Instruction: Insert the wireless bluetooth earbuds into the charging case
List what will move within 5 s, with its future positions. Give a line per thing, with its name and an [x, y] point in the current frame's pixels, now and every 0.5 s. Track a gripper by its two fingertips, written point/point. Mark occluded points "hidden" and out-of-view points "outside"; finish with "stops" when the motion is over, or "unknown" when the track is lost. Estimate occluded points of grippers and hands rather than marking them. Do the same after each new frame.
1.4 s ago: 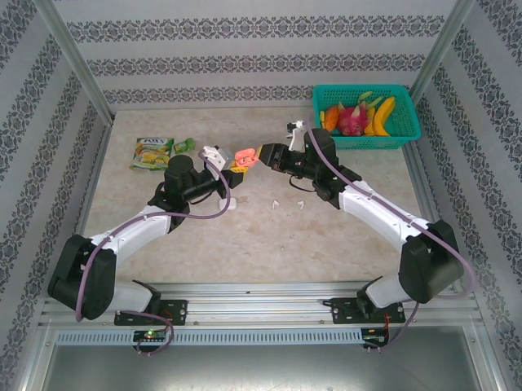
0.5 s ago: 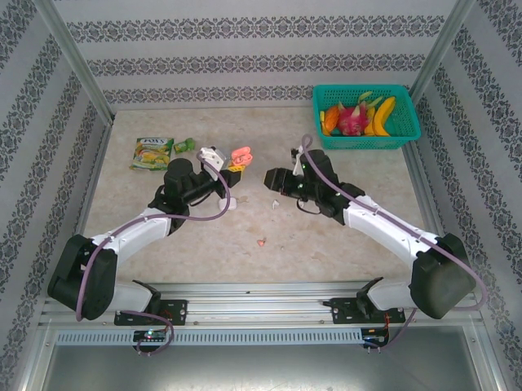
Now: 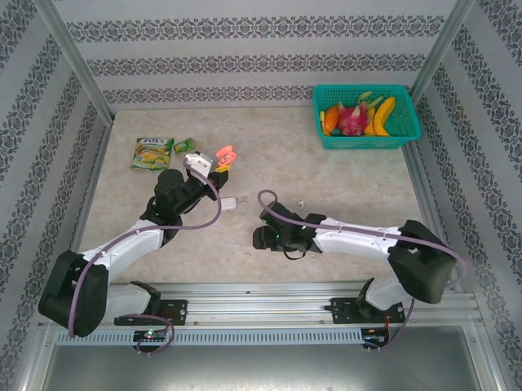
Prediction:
pink charging case: [226, 156] [220, 155] [214, 154] [209, 153] stops
pink earbud: hidden hidden hidden [258, 240] hidden hidden hidden [269, 237] hidden hidden hidden
robot's left gripper: [224, 162]/[228, 165] [213, 160]/[218, 163] [209, 160]/[214, 162] stops
robot's right gripper: [259, 240]/[275, 242] [248, 242]/[264, 243] [236, 221]/[251, 223] [248, 237]/[264, 238] [253, 239]/[269, 238] [260, 240]/[275, 239] [275, 233]/[290, 233] [271, 231]/[284, 236] [266, 233]/[278, 241] [264, 235]/[275, 242] [269, 237]/[276, 241]

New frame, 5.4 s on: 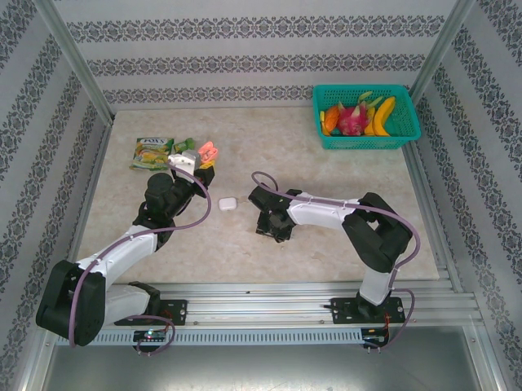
pink charging case: [208, 152] [208, 152] [213, 157] [220, 163] [234, 162] [239, 160] stops
robot's left gripper: [207, 159]/[212, 161] [207, 159]/[212, 161] [210, 162]/[215, 164] [220, 169]/[224, 172] [234, 168]/[237, 172] [239, 166]/[242, 170] stops
robot's right gripper: [265, 231]/[275, 235] [267, 232]/[275, 234] [271, 224]/[277, 225] [273, 181]/[278, 183] [262, 151]/[267, 152] [247, 154]/[251, 154] [248, 157]/[253, 156] [250, 155]/[254, 155] [251, 152]/[256, 152] [249, 156]/[253, 155] [246, 162]/[251, 160]

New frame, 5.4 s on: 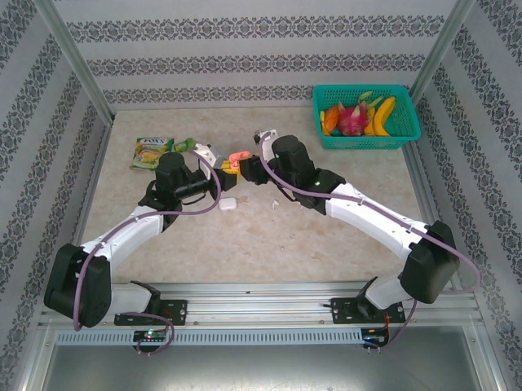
pink charging case: [240, 161] [240, 160] [240, 161] [241, 161] [242, 162] [241, 162] [233, 165] [221, 160] [217, 158] stops
pink earbud: hidden hidden hidden hidden [247, 163] [260, 206] [264, 212] hidden [259, 217] stops
robot's left gripper: [239, 167]/[242, 171] [240, 166]/[243, 170] [240, 167]/[243, 171] [240, 167]/[243, 171] [240, 168]/[243, 172] [241, 168]/[243, 172] [235, 170]/[239, 174] [219, 165]/[223, 168] [216, 164]/[220, 167] stops
robot's right gripper: [241, 163]/[252, 159] [244, 152]/[262, 150] [267, 144]/[276, 146] [260, 146]/[266, 148] [254, 155]/[259, 156] [250, 165]/[255, 165] [262, 176]/[275, 178] [259, 207]/[274, 210] [252, 208]/[266, 211] [242, 210]/[257, 213] [247, 214]/[261, 216]

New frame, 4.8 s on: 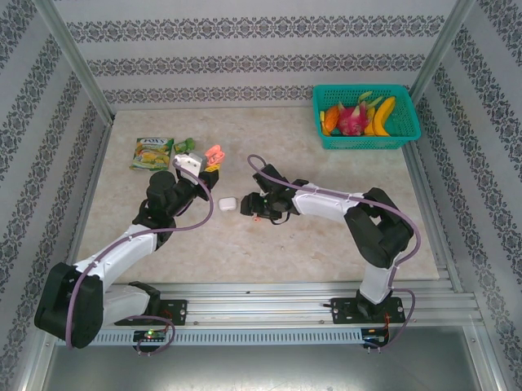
robot's right gripper: [245, 211]/[260, 214] [247, 216]/[261, 219] [238, 224]/[251, 225] [247, 218]/[259, 209] [248, 226]/[256, 215] [250, 223]/[256, 215] [250, 221]/[256, 216] [246, 222]/[256, 218] [246, 224]/[256, 219] [247, 223]/[257, 219] [247, 220]/[258, 218]

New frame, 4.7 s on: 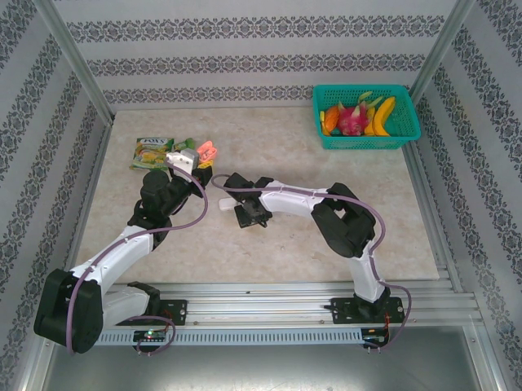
pink charging case: [206, 152] [206, 152] [207, 152] [214, 155] [226, 154] [237, 153] [242, 152] stops
robot's left gripper: [206, 159]/[211, 161] [206, 159]/[211, 161] [206, 159]/[211, 161] [213, 163]/[217, 166] [234, 164]/[238, 168] [243, 159]/[245, 163] stops
robot's right gripper: [247, 221]/[258, 218] [248, 220]/[258, 218] [253, 219]/[258, 218] [264, 184]/[270, 183] [259, 141]/[266, 138] [252, 142]/[258, 138] [251, 146]/[256, 142] [252, 143]/[257, 140] [250, 146]/[255, 143] [248, 148]/[253, 145] [246, 153]/[252, 150]

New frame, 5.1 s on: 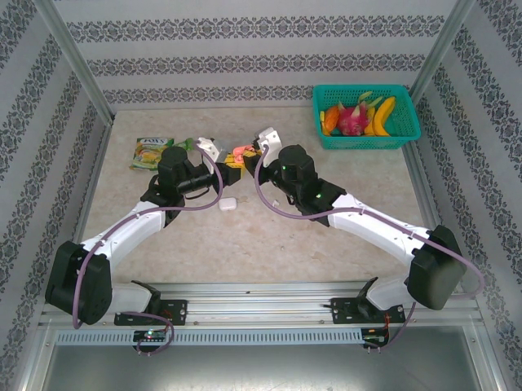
pink charging case: [243, 154] [242, 152] [244, 151] [245, 153] [246, 155] [248, 159] [253, 158] [263, 150] [268, 163] [263, 165] [260, 166]
robot's left gripper: [243, 161]/[246, 165] [243, 158]/[246, 162] [245, 157]/[247, 161] [245, 158]/[248, 162] [246, 160]/[249, 165] [247, 164]/[250, 168] [249, 168]/[251, 172] [261, 153]/[264, 155] [265, 167]/[268, 167] [260, 169]/[264, 169] [249, 169]/[263, 168]
robot's right gripper: [245, 154]/[252, 149] [241, 151]/[255, 144] [246, 148]/[261, 142] [248, 146]/[263, 141] [259, 126]/[274, 124] [250, 129]/[258, 129] [251, 155]/[257, 154] [288, 158]/[296, 160] [287, 177]/[295, 179] stops

